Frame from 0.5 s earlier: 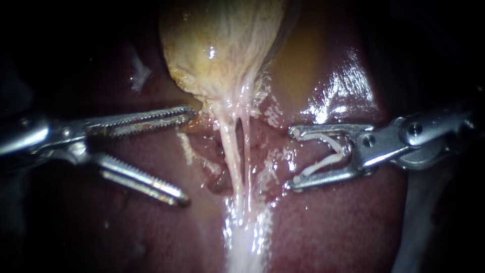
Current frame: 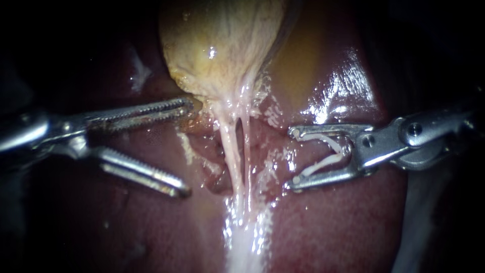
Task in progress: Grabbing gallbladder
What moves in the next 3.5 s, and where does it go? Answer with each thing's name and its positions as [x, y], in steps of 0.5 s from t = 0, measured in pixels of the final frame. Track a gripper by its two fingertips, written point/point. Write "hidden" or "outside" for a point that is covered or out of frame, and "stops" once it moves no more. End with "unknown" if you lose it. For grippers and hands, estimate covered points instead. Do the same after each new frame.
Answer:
left gripper: [192, 103]/[189, 193] [195, 101]/[196, 171] [198, 99]/[203, 149] [206, 100]/[216, 129] [210, 103]/[217, 116] [205, 99]/[207, 105] [193, 90]/[194, 96] [186, 85]/[187, 90]

